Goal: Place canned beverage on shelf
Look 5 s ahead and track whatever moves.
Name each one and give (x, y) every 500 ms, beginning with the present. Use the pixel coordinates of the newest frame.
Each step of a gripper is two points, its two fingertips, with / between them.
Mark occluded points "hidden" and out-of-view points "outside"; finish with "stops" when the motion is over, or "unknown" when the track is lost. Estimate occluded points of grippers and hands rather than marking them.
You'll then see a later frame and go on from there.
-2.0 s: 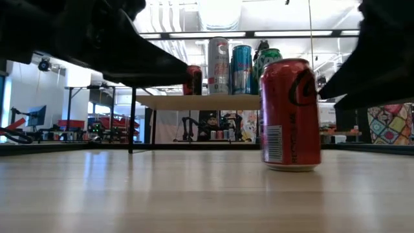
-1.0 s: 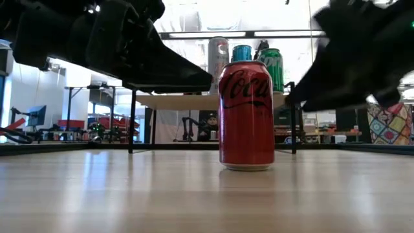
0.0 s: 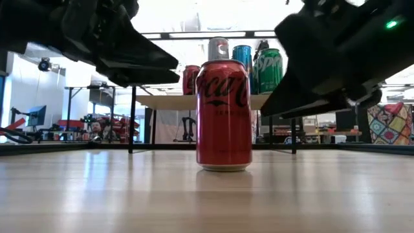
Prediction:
red Coca-Cola Zero can with black lettering: (224, 115) (224, 115) (225, 118) (226, 119) (227, 119) (234, 118) (245, 117) (246, 116) (245, 116) (240, 116) (231, 116)
robot's left gripper: (178, 78)/(176, 66) (193, 96)/(194, 87) (188, 105)/(192, 101) (182, 105)/(186, 100) (194, 102)/(188, 95) (216, 86)/(184, 70) (244, 98)/(215, 88) (242, 107)/(209, 100) (242, 104)/(211, 102) (238, 112)/(206, 105) (214, 112)/(177, 104)
robot's right gripper: (263, 115)/(282, 118) (250, 117)/(269, 119) (245, 117)/(265, 122) (238, 108)/(257, 114) (251, 115)/(269, 119) (274, 110)/(288, 115) (293, 100)/(304, 104) (278, 111)/(291, 113) (274, 125)/(274, 125) (257, 130)/(257, 130) (237, 129)/(237, 129)

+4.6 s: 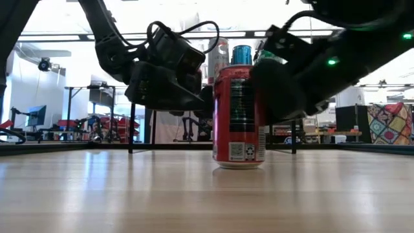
red Coca-Cola Zero can with black lettering: (239, 116) (228, 116) (217, 116) (219, 117) (230, 118) (234, 117) (240, 117) (235, 112) (221, 100) (187, 58) (183, 57)
robot's left gripper: (235, 114)/(203, 106) (210, 110)/(173, 103) (198, 120)/(160, 112) (197, 105)/(156, 95) (207, 107)/(187, 103) (227, 92)/(199, 86) (254, 94)/(220, 80) (261, 97)/(225, 81) (243, 90)/(224, 71) (193, 41)/(187, 29) (186, 60)/(188, 54)
robot's right gripper: (249, 128)/(249, 128) (233, 128)/(233, 128) (230, 127)/(230, 127) (242, 135)/(242, 135) (254, 102)/(254, 102) (276, 99)/(276, 99) (275, 99)/(275, 99) (276, 99)/(276, 99) (280, 89)/(280, 89) (284, 78)/(284, 78) (284, 77)/(284, 77)

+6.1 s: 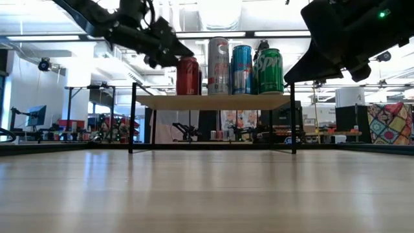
robot's left gripper: (186, 64)/(193, 55) (150, 41)/(150, 28) (116, 54)/(112, 34) (92, 50)/(68, 12) (30, 26)/outside outside (15, 30)/outside (22, 27)/outside (25, 31)/outside (26, 34)/outside (25, 36)/outside
robot's right gripper: (286, 81)/(286, 81) (267, 93)/(267, 93) (190, 82)/(192, 85) (100, 97)/(117, 108) (31, 58)/(61, 77) (2, 66)/(37, 85) (3, 50)/(38, 73) outside/(30, 67) outside/(31, 68) (6, 63)/(42, 86) (5, 13)/(40, 45)

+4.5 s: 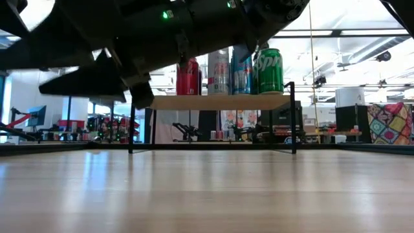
robot's right gripper: (6, 63)/(42, 86) (5, 13)/(40, 45) outside outside/(23, 1) outside outside/(23, 1) outside/(23, 2) outside/(23, 2) outside/(23, 2) outside outside

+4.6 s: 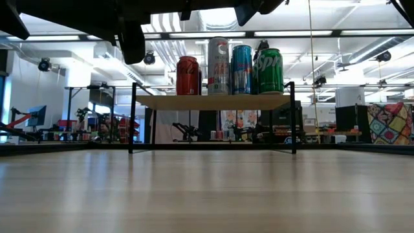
robot's left gripper: (25, 35)/outside (25, 35)/outside (25, 35)/outside (25, 35)/outside outside outside outside outside outside outside (6, 51)/outside
robot's right gripper: outside outside outside outside/(37, 26) outside/(27, 8) outside/(51, 46) (0, 4)/(65, 64) (17, 16)/(78, 66) (34, 21)/(91, 70) (38, 27)/(95, 73) (85, 6)/(124, 35)

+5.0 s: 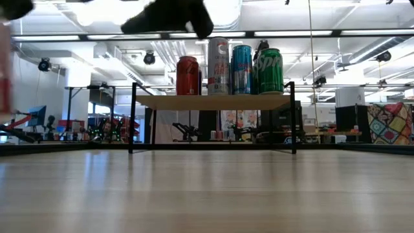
red Coca-Cola can with white lettering: (0, 70) (72, 47) (79, 44) (97, 42) (114, 38) (128, 25) (125, 25) (120, 25) (120, 24) (153, 33) (173, 53)
robot's left gripper: (6, 51)/outside (91, 41)/(62, 25) (103, 36)/(68, 18) (118, 27)/(89, 5) (129, 12)/outside (129, 7)/outside (145, 11)/outside (146, 9)/outside (145, 12)/outside (164, 12)/outside (177, 44)/(178, 37)
robot's right gripper: (85, 6)/(124, 35) (117, 45)/(136, 56) (87, 11)/(130, 48) (86, 19)/(124, 49) (109, 35)/(137, 52) outside/(141, 29) (118, 0)/(139, 28) outside/(138, 27) outside/(137, 26) (121, 30)/(151, 60) (171, 34)/(198, 57)

